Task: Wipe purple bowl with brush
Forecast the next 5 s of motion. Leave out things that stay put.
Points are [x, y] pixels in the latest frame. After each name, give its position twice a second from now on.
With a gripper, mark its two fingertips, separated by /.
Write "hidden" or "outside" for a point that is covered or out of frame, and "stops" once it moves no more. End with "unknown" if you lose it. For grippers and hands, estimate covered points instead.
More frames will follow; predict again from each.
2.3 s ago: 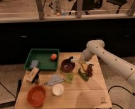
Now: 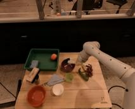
white dish brush with black bristles: [77, 63] [78, 64] [79, 63] [77, 61] [74, 59] [74, 62] [78, 64] [78, 61] [75, 61] [72, 61] [73, 60]
robot's right gripper: [76, 65]/[76, 64] [77, 66]/[77, 65] [78, 65]/[78, 64] [78, 62]/[78, 61] [74, 61]/[74, 60] [73, 66]/[73, 64] [77, 67]/[77, 66] [78, 64]/[78, 62] [74, 62]/[74, 61] [72, 65]/[71, 64] [77, 67]/[76, 66]

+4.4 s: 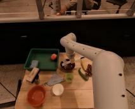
white dish brush with black bristles: [72, 61] [73, 61] [74, 60] [75, 59] [75, 62] [76, 64] [76, 62] [75, 59] [73, 60] [78, 61] [81, 60]
purple bowl: [68, 66] [68, 66] [68, 66] [68, 66] [69, 66] [70, 65] stops
robot's right gripper: [72, 64]/[72, 63] [75, 67]/[75, 66] [79, 64]/[78, 63] [75, 62]/[75, 61] [72, 64]/[71, 63] [76, 68]/[75, 67] [78, 64]/[78, 63] [76, 61]/[75, 60] [74, 63]/[73, 62] [79, 64]/[78, 63] [80, 62]/[79, 61]

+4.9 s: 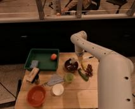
white dish brush with black bristles: [80, 60] [81, 60] [82, 61] [83, 61] [82, 60] [80, 59] stops
robot's right gripper: [80, 62]/[80, 61] [78, 62]/[78, 61] [80, 65]/[80, 64] [83, 64]/[83, 63] [81, 62]/[81, 61] [80, 62]/[80, 61] stops

